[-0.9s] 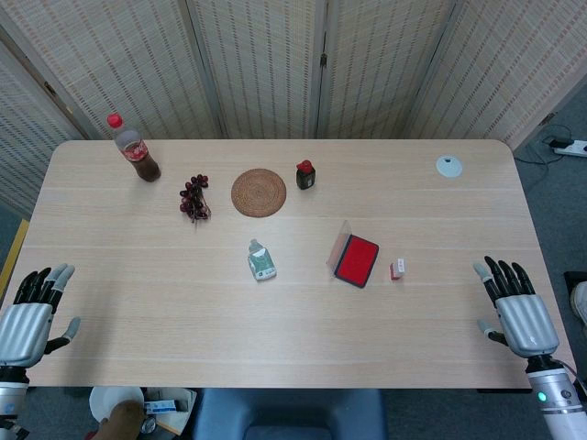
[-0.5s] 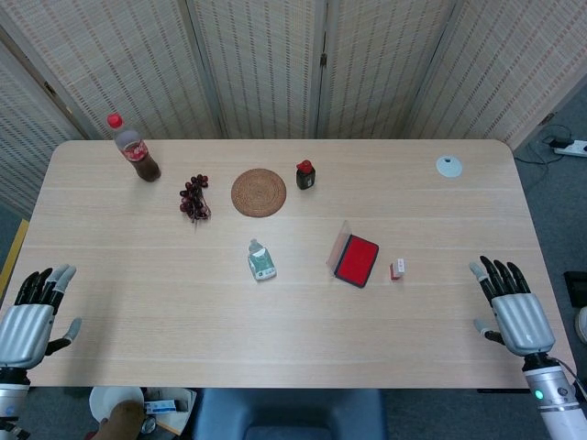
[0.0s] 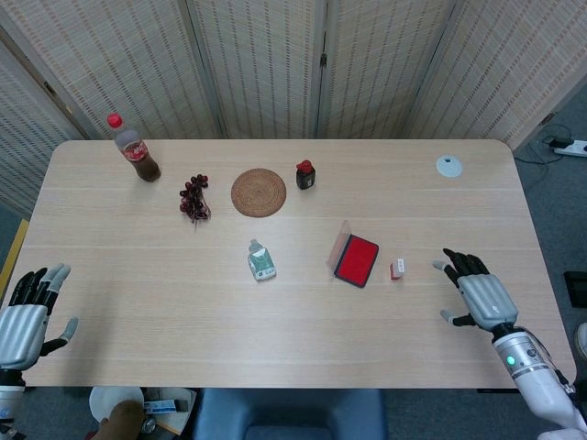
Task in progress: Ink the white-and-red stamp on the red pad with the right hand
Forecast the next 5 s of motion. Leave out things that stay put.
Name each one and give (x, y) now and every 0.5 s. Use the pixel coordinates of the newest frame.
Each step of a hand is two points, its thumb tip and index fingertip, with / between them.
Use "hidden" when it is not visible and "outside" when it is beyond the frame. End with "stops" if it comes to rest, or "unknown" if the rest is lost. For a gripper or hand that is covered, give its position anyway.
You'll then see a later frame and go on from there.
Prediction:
white-and-red stamp: (397, 269) (397, 269) (397, 269) (397, 269) (397, 269) (397, 269) (395, 267) (383, 257) (366, 253) (364, 253) (370, 252)
left robot hand: (75, 318)/(69, 266) (71, 318)/(62, 266) (67, 319)/(56, 266) (64, 321)/(51, 268) (62, 322)/(50, 268) (60, 323)/(46, 269) (58, 323)/(43, 269) (60, 322)/(46, 269) (56, 324)/(41, 270) (53, 324)/(37, 271) (57, 323)/(42, 269)
right robot hand: (441, 312)/(434, 263) (425, 285)/(419, 254) (416, 280)/(411, 252) (409, 279)/(405, 252) (404, 279)/(399, 253) (401, 275)/(398, 257) (399, 272)/(396, 254) (387, 262)/(384, 244) (370, 258)/(367, 241) (367, 259)/(364, 241) (372, 258)/(369, 240)

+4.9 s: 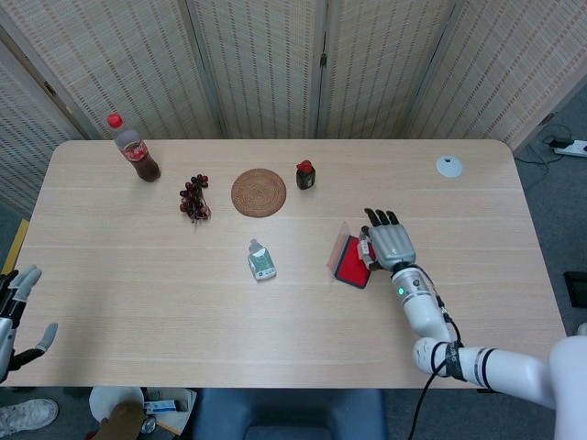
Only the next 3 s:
white-and-red stamp: (363, 250) (395, 260) (406, 269) stops
left robot hand: (56, 324)/(40, 269) (63, 320)/(50, 267) (64, 320)/(52, 267) (62, 320)/(49, 267) stops
right robot hand: (365, 257)/(362, 238) (401, 266)/(397, 247) (412, 274)/(408, 256) (410, 276)/(406, 258) (409, 278)/(404, 251) (412, 282)/(404, 234) (416, 285)/(408, 228)

